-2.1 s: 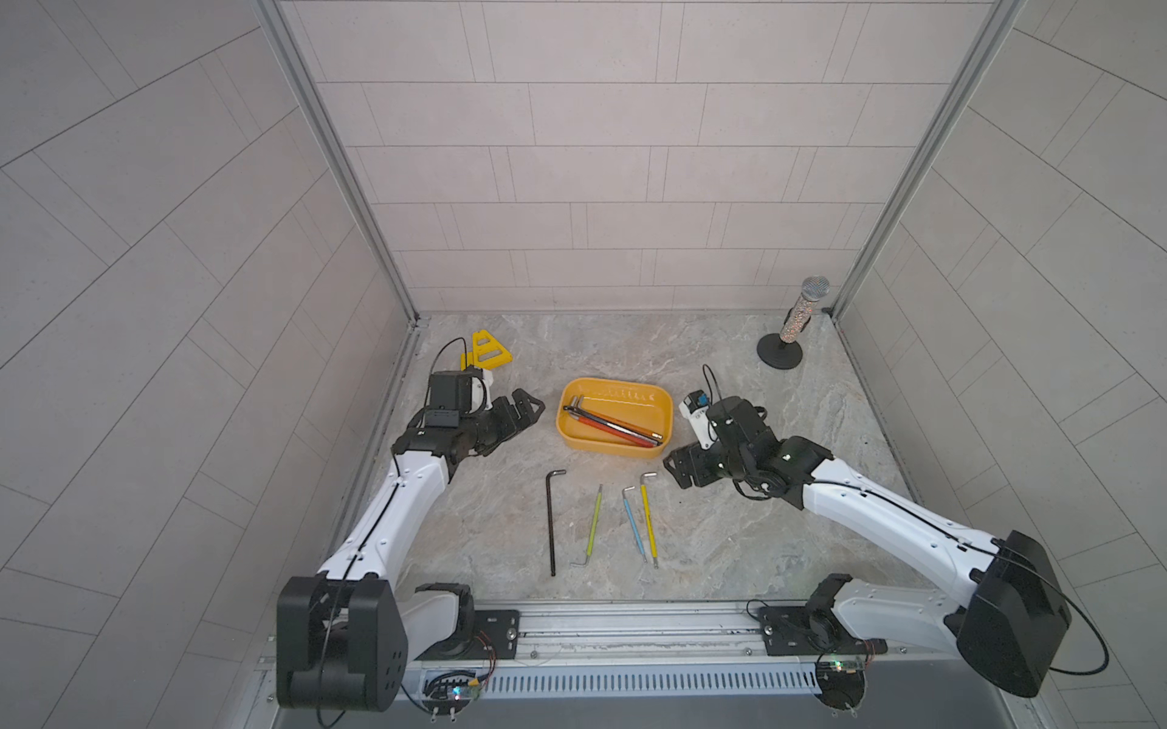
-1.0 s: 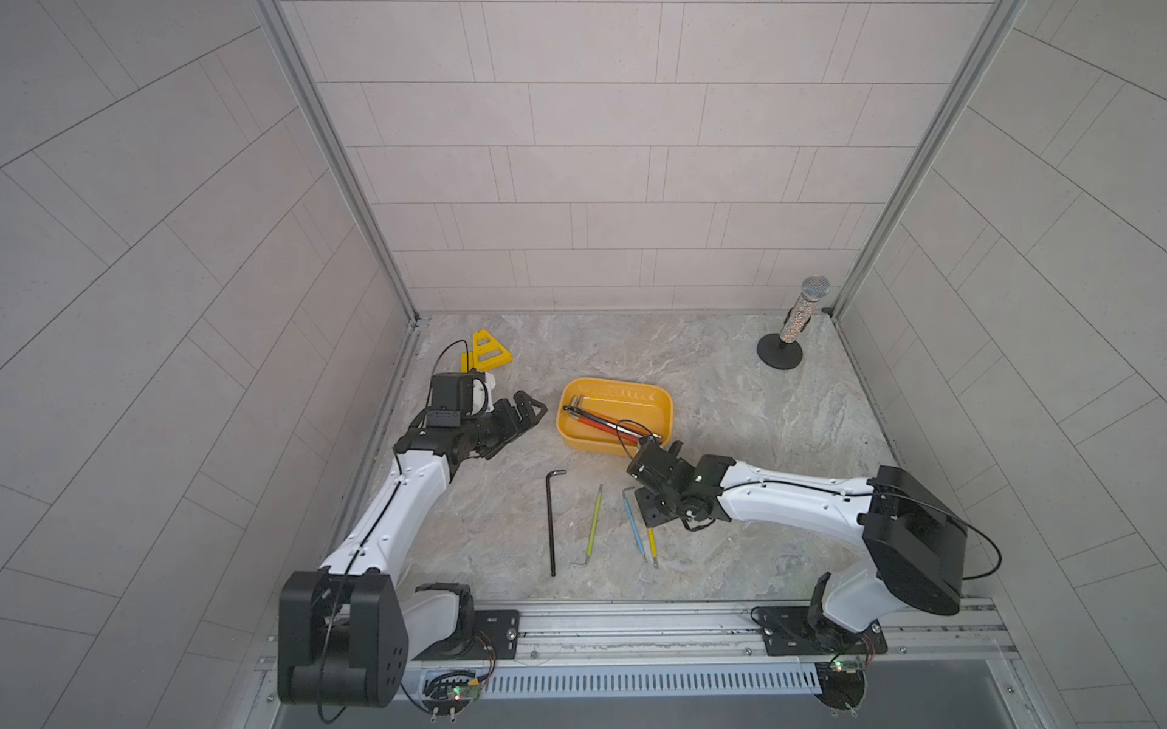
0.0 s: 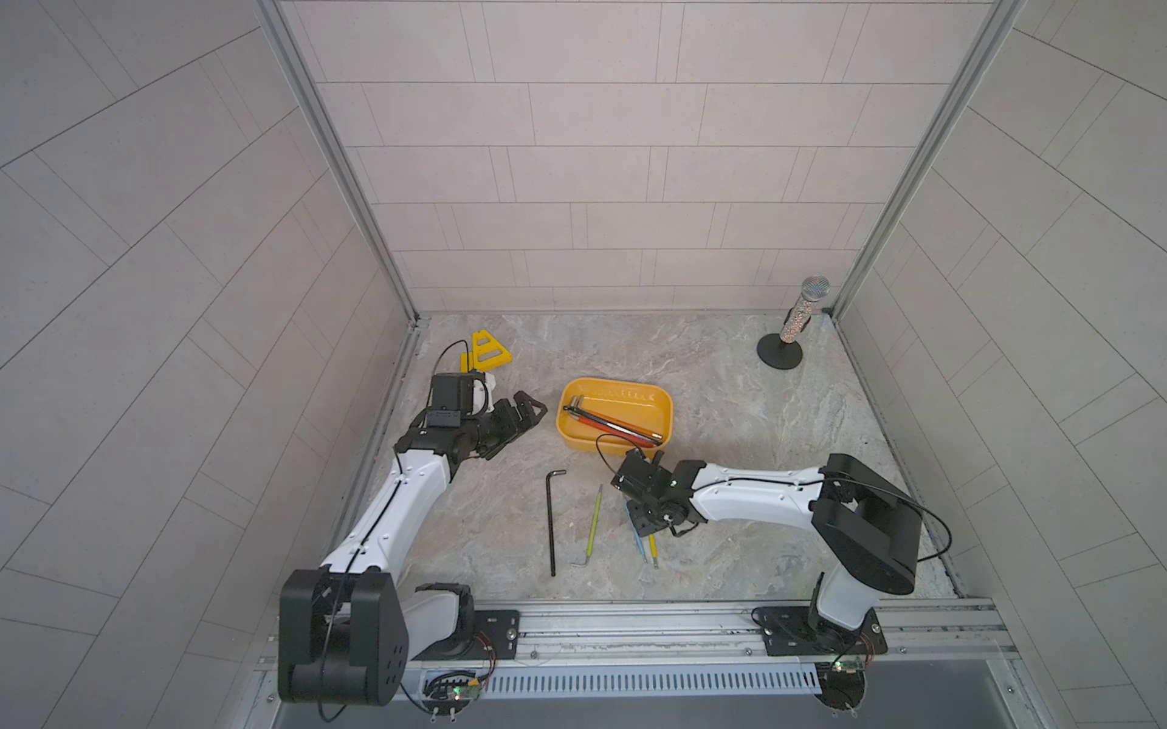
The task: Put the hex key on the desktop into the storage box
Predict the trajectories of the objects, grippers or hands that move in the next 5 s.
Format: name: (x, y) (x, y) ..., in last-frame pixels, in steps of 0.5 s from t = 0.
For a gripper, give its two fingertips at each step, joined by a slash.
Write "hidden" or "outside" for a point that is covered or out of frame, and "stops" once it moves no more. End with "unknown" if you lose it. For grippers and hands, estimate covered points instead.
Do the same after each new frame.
yellow hex key: (649, 519) (656, 519) (670, 511) (686, 497) (686, 472) (663, 448) (642, 428) (629, 414) (623, 412) stops
left gripper: (532, 397)/(545, 412) (532, 397)/(545, 412) (532, 397)/(545, 412) (541, 399)/(554, 415) (547, 367)/(559, 381) (544, 370)/(556, 384) (537, 370)/(550, 385) stops
right gripper: (634, 514)/(647, 534) (645, 523)/(655, 529) (663, 516)/(672, 520) (682, 504)/(692, 508) (684, 483)/(693, 485) (665, 456)/(672, 457) (643, 433)/(650, 435) (626, 416)/(633, 419) (619, 414)/(627, 418) (615, 417)/(624, 422) (608, 410)/(626, 425)

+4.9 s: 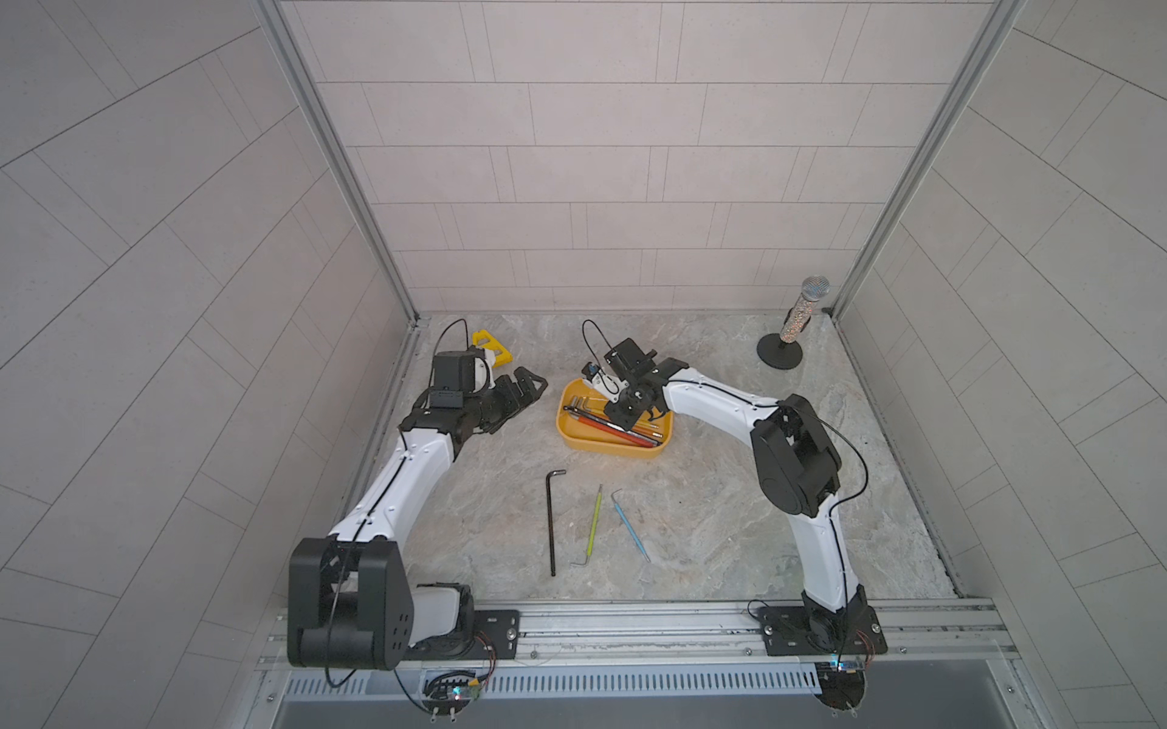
left gripper: (532, 372)/(545, 386) (532, 372)/(545, 386) (531, 374)/(543, 388) (527, 395)/(540, 410) (527, 405)/(540, 419) stops
right gripper: (607, 412)/(625, 426) (614, 400)/(634, 418) (634, 410)/(653, 434) (656, 445)/(675, 468) (636, 487)/(658, 510) (621, 508)/(643, 534) (613, 519)/(636, 545) (613, 522)/(633, 546) (622, 529)/(633, 538) (629, 530)/(637, 535) (641, 524)/(649, 527)

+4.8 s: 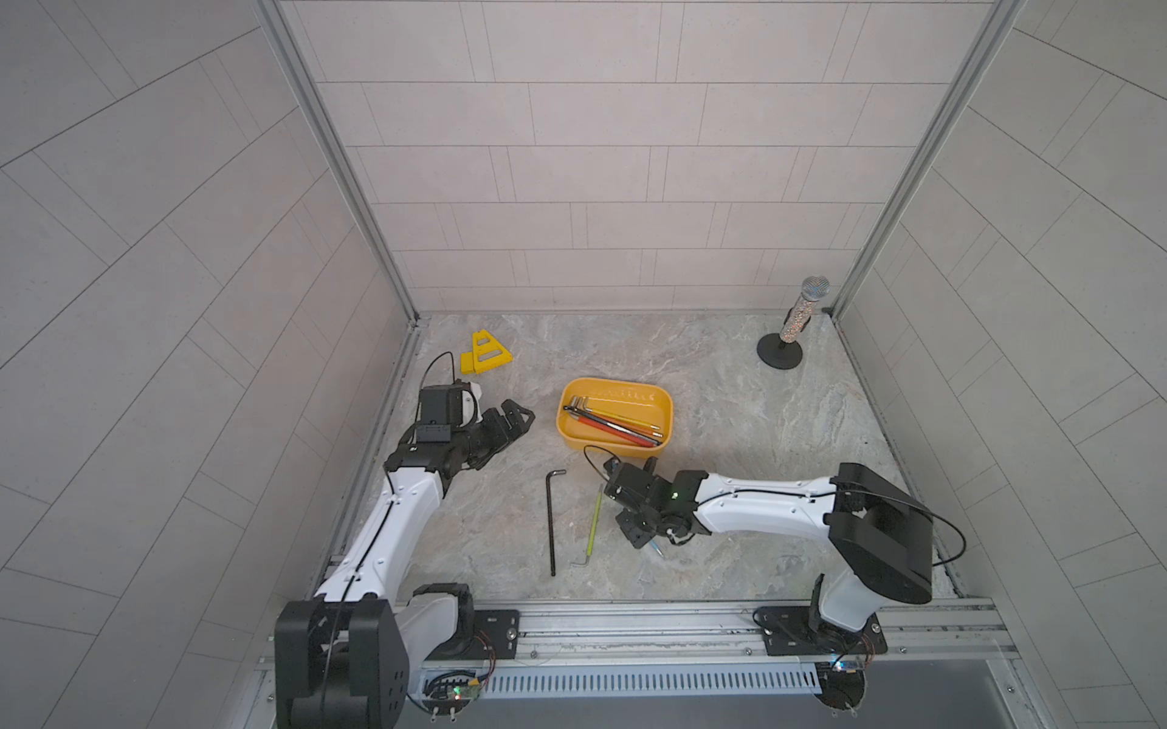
light blue hex key: (636, 525) (655, 510) (664, 465) (643, 433) (630, 416) (624, 413) stops
left gripper: (522, 406)/(534, 421) (522, 401)/(534, 416) (532, 375)/(545, 390) (540, 366)/(553, 381) (532, 360)/(546, 375) (529, 359)/(543, 374) (528, 359)/(543, 374) (521, 362)/(534, 376) (496, 369)/(509, 383) (485, 371)/(499, 384) (473, 370)/(488, 383)
right gripper: (633, 530)/(640, 534) (651, 516)/(658, 519) (662, 472)/(669, 476) (641, 437)/(648, 440) (626, 416)/(633, 420) (619, 412)/(627, 416) (613, 411)/(622, 418) (607, 408)/(627, 425) (606, 431)/(625, 454) (564, 493)/(580, 518) (540, 512)/(557, 534)

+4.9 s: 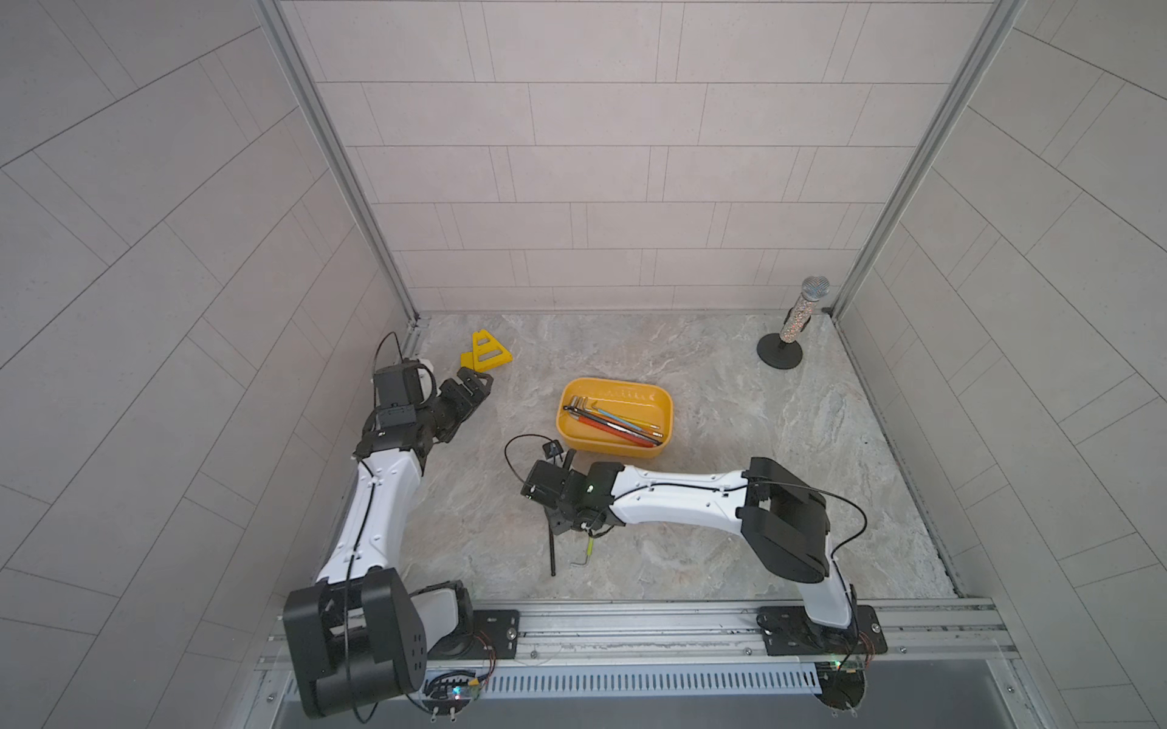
black hex key: (551, 519) (551, 519) (551, 520) (551, 521) (556, 518) (571, 490) (598, 458) (615, 431) (617, 415) stops
left gripper: (476, 370)/(490, 383) (464, 371)/(480, 384) (461, 372)/(478, 385) (461, 372)/(478, 385) (462, 372)/(478, 385) (466, 373)/(482, 385) (494, 379)/(508, 392) (520, 383)/(533, 395) (523, 383)/(536, 396) (534, 385)/(548, 400) (542, 388)/(555, 403)
right gripper: (542, 510)/(558, 532) (535, 519)/(553, 543) (538, 526)/(553, 543) (548, 531)/(557, 532) (553, 528)/(562, 530) (569, 498)/(578, 500) (596, 465)/(605, 467) (613, 436)/(622, 438) (614, 416)/(623, 420) stops

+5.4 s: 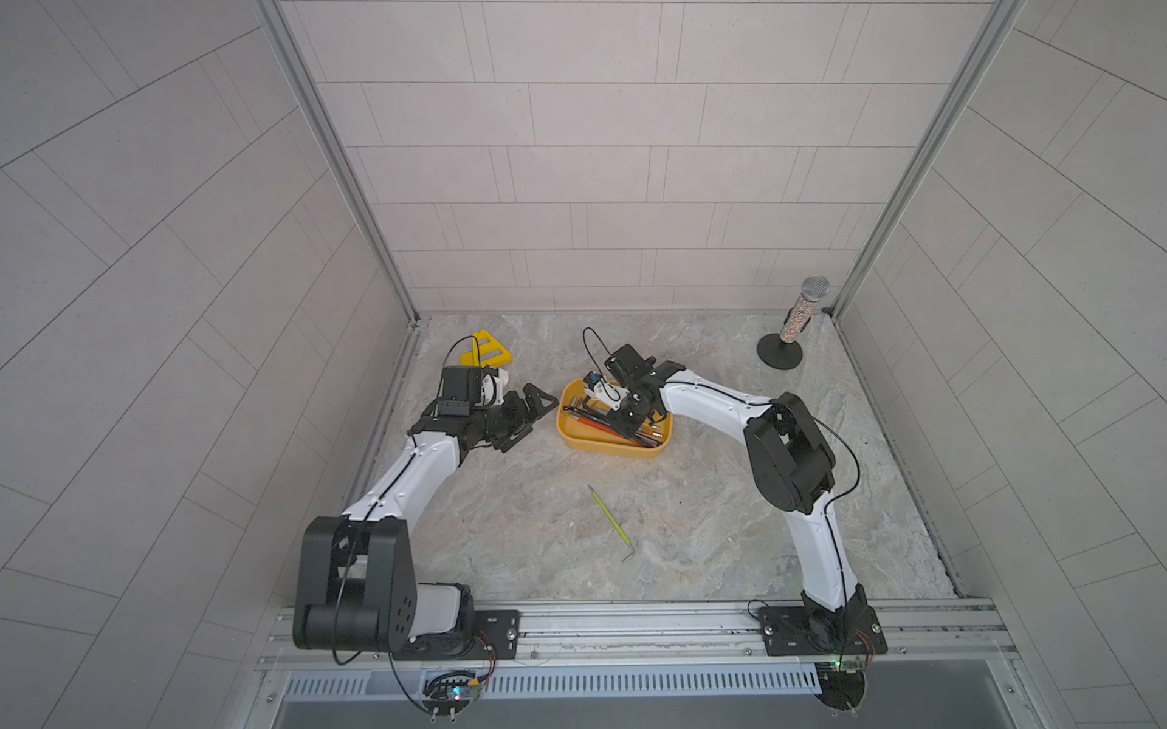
lime green hex key: (613, 521) (613, 521) (613, 521) (613, 521) (613, 521) (612, 521) (611, 522) (614, 518) (621, 505) (636, 474) (644, 405)
left gripper: (543, 390)/(556, 405) (543, 390)/(556, 404) (534, 380)/(546, 394) (531, 376)/(544, 391) stops
right gripper: (611, 419)/(627, 432) (618, 413)/(639, 432) (639, 436)/(659, 460) (629, 471)/(649, 496) (612, 494)/(632, 520) (599, 515)/(618, 539) (603, 527)/(616, 539) (609, 529)/(618, 534) (617, 517)/(626, 521) (633, 487)/(642, 490) (642, 419)/(649, 421)

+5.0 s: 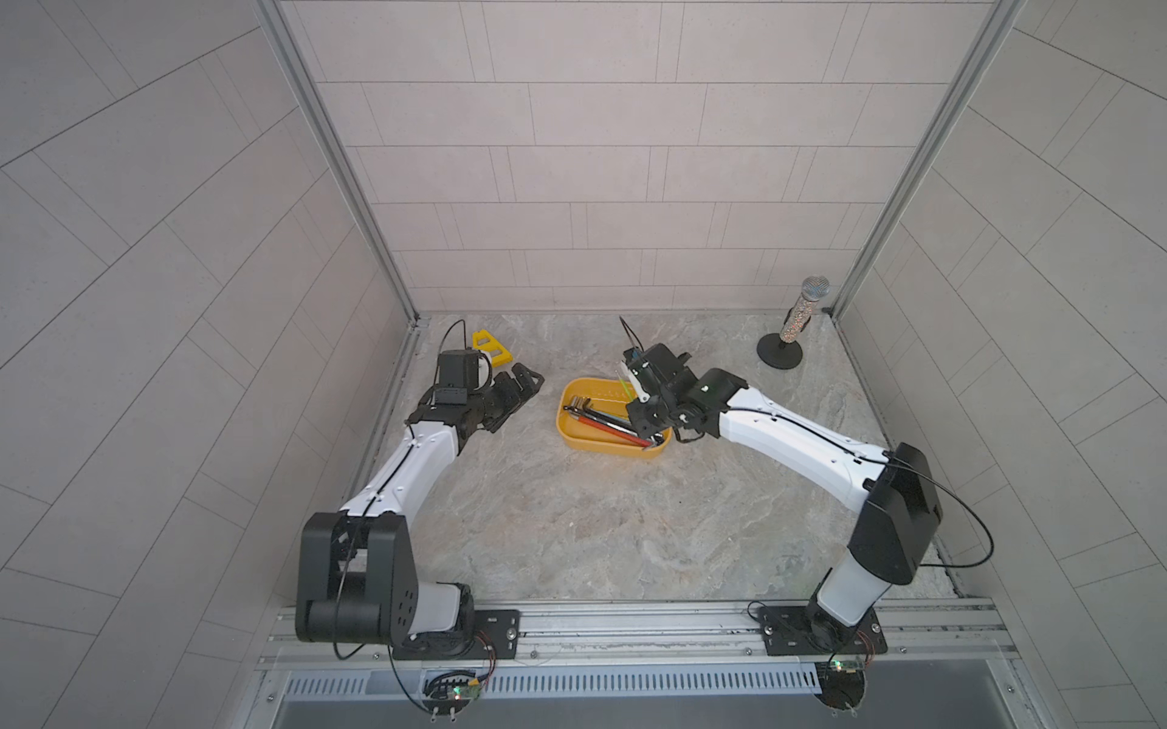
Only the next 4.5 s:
lime green hex key: (644, 405) (625, 388) (619, 399) stops
left gripper: (529, 368)/(542, 383) (522, 363)/(534, 377) (523, 364)/(536, 377) (522, 367)/(535, 380) (509, 374)/(522, 388) (467, 401)/(487, 425) (418, 456)/(443, 452) (426, 435)/(497, 424) (433, 427)/(501, 418) (437, 423)/(505, 414)
right gripper: (642, 419)/(649, 421) (622, 399)/(629, 403) (617, 405)/(625, 409) (608, 411)/(622, 422) (616, 395)/(636, 417) (682, 410)/(697, 439) (733, 434)/(748, 470) (765, 430)/(848, 441) (760, 420)/(836, 431) (757, 412)/(830, 423)

